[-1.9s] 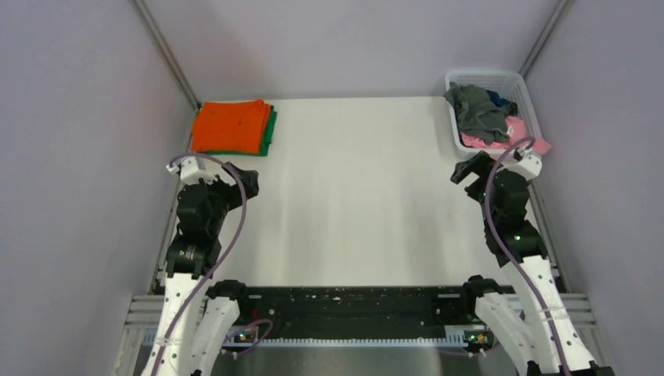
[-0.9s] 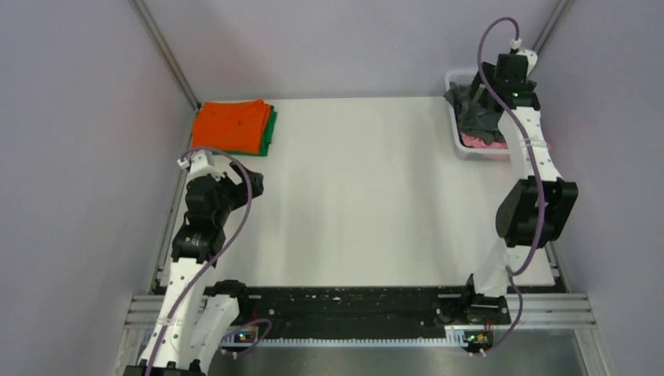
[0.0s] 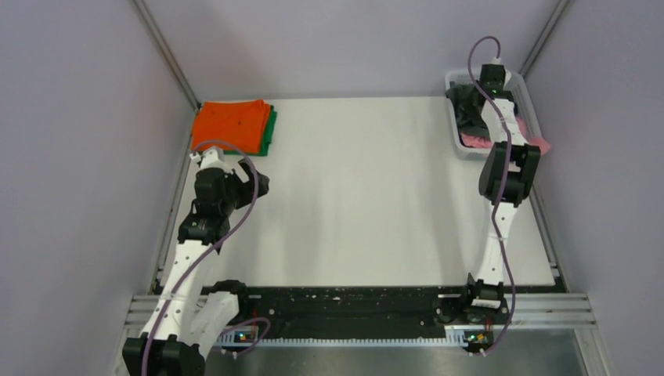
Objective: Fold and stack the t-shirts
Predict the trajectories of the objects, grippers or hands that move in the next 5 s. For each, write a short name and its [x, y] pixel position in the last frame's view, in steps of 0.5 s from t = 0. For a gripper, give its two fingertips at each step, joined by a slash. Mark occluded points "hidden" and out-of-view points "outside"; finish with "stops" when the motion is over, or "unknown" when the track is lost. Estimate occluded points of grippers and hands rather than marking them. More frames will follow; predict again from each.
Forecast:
dark grey t-shirt: [479, 111] [480, 83] [367, 132] [331, 202] [342, 211] [342, 211] [340, 211] [338, 211] [337, 205] [339, 196] [334, 214]
robot's left gripper: [242, 191]/[266, 178] [239, 189]/[263, 177] [232, 195]/[253, 181] [232, 209]/[253, 192] [255, 234]/[275, 217] [264, 222]/[272, 216] [270, 213]/[270, 213] [268, 206]/[268, 206] [262, 193]/[262, 193] [237, 154]/[237, 154] [202, 162]/[202, 162]
robot's right gripper: [465, 111]/[466, 111] [477, 39]/[477, 39] [363, 62]/[364, 61] [396, 180]/[405, 178] [409, 199]/[440, 198] [382, 204]/[411, 199] [352, 224]/[379, 214] [377, 214]/[385, 213] [406, 189]/[406, 189] [432, 149]/[432, 149] [463, 125]/[463, 125]

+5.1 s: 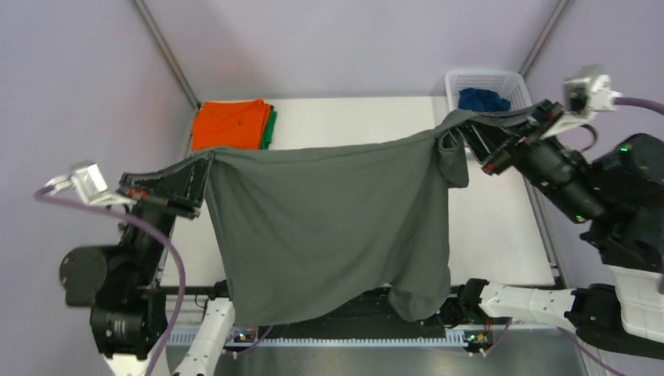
dark grey t-shirt: [332, 222] [336, 219] [336, 218] [336, 216] [338, 215] [342, 211] [343, 210] [343, 209] [343, 209] [348, 197] [357, 177]
robot's left gripper: [210, 147]/[210, 147] [259, 149]/[259, 149] [260, 144]/[282, 130] [277, 189]/[300, 176] [275, 214]/[298, 200] [273, 209]/[297, 195] [275, 209]/[299, 195] [273, 210]/[297, 196] [278, 203]/[302, 190] [284, 182]/[308, 173] [292, 157]/[315, 147]
robot's right gripper: [452, 112]/[452, 112] [390, 138]/[391, 138] [379, 128]/[406, 120] [363, 179]/[388, 171] [370, 153]/[395, 152] [396, 127]/[422, 132] [374, 158]/[399, 159] [372, 118]/[396, 120] [391, 175]/[419, 178] [391, 185]/[419, 189] [405, 148]/[430, 154]

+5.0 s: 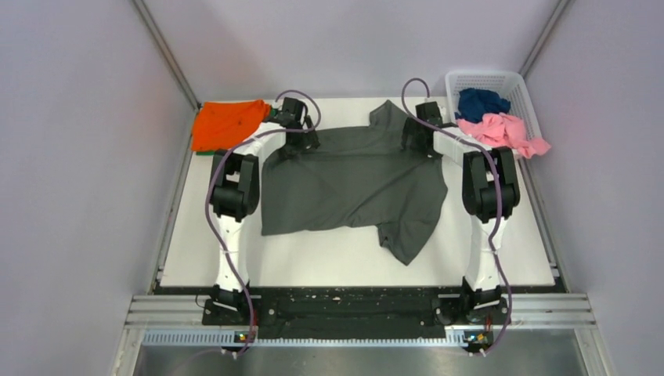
dark grey t-shirt: [357, 177] [357, 177] [357, 177] [357, 177] [357, 177] [357, 177] [357, 179] [361, 207] [361, 199] [359, 194] [359, 191]
robot's left gripper: [291, 157]/[315, 148] [282, 189]/[306, 177] [247, 241]/[269, 223] [258, 237]/[270, 226] [270, 224]/[270, 224] [269, 227]/[269, 227] [267, 233]/[267, 233] [262, 255]/[262, 255] [269, 231]/[269, 231] [264, 211]/[264, 211] [267, 206]/[267, 206]
robot's right gripper: [404, 149]/[430, 155] [415, 161]/[443, 167] [416, 192]/[443, 200] [416, 193]/[442, 201] [417, 196]/[444, 204] [390, 248]/[413, 246] [405, 256]/[405, 256] [419, 293]/[420, 293] [418, 251]/[418, 251] [427, 222]/[428, 222] [419, 199]/[420, 199]

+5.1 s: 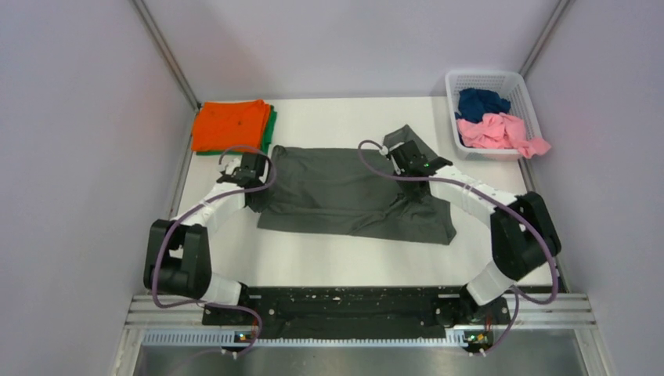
dark grey t-shirt: [359, 191] [359, 191] [359, 191] [358, 191] [357, 193] [358, 202] [359, 211] [359, 217] stops
robot's left gripper: [266, 205]/[269, 202] [264, 201]/[285, 181] [281, 213]/[302, 196] [280, 203]/[302, 187] [278, 212]/[299, 195] [278, 220]/[298, 203] [276, 244]/[296, 226] [279, 233]/[300, 215] [263, 221]/[286, 204] [262, 184]/[274, 177] [269, 184]/[269, 184]
robot's right gripper: [414, 196]/[420, 193] [396, 195]/[425, 191] [374, 210]/[399, 208] [363, 191]/[388, 189] [392, 186]/[421, 187] [391, 218]/[418, 221] [404, 241]/[431, 249] [403, 226]/[430, 232] [403, 188]/[433, 193] [387, 145]/[415, 145] [380, 140]/[403, 138]

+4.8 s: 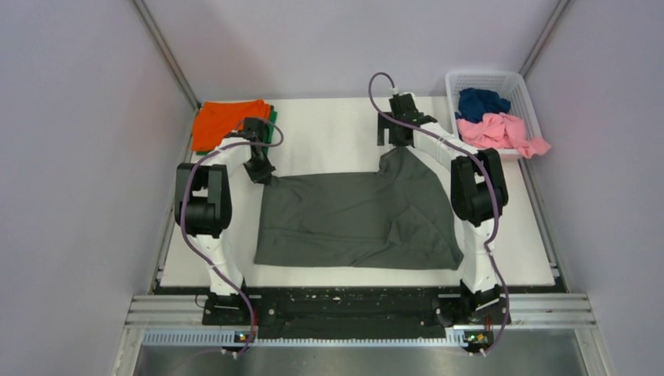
dark grey t-shirt: [359, 217] [359, 217] [359, 218] [359, 218] [359, 218] [359, 219] [358, 225] [358, 231] stops
robot's left gripper: [268, 183]/[268, 183] [269, 185]/[269, 185] [269, 184]/[269, 184] [271, 186]/[271, 186] [263, 184]/[273, 177] [269, 179]/[271, 178] [270, 187]/[270, 187] [268, 205]/[268, 205] [261, 218]/[265, 216] [256, 212]/[280, 196] [286, 228]/[309, 214]
robot's right gripper: [383, 142]/[409, 141] [382, 146]/[400, 145] [392, 153]/[405, 154] [401, 158]/[401, 158] [399, 152]/[400, 152] [399, 153]/[399, 153] [407, 167]/[408, 167] [416, 201]/[416, 201] [404, 252]/[424, 252] [386, 234]/[415, 235] [396, 229]/[422, 239]

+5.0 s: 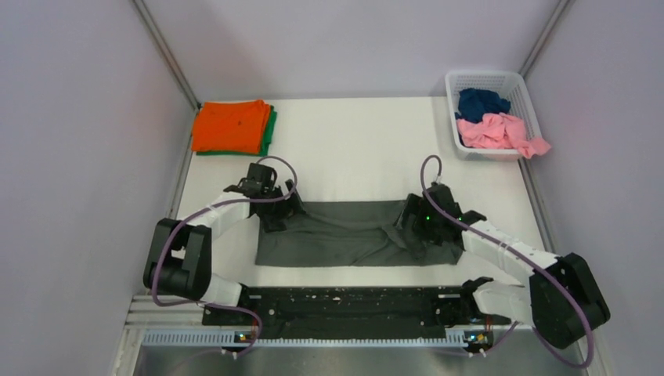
dark grey t-shirt: [358, 233] [346, 213] [355, 191] [356, 187] [357, 185] [357, 185] [358, 197] [360, 190] [360, 178] [360, 172] [360, 169]
robot's left gripper: [286, 228]/[309, 214] [301, 251]/[322, 236] [346, 249]/[369, 237] [341, 235]/[368, 227] [303, 259]/[325, 251] [327, 256]/[328, 255] [328, 269]/[328, 269] [335, 255]/[335, 255] [340, 199]/[340, 199] [340, 174]/[340, 174] [327, 168]/[348, 160]
robot's right gripper: [395, 225]/[421, 236] [377, 165]/[401, 171] [344, 126]/[364, 128] [353, 109]/[377, 111] [371, 223]/[397, 223] [377, 250]/[393, 252] [380, 270]/[380, 270] [378, 263]/[378, 263] [383, 205]/[383, 205] [387, 182]/[387, 182] [381, 164]/[393, 170]

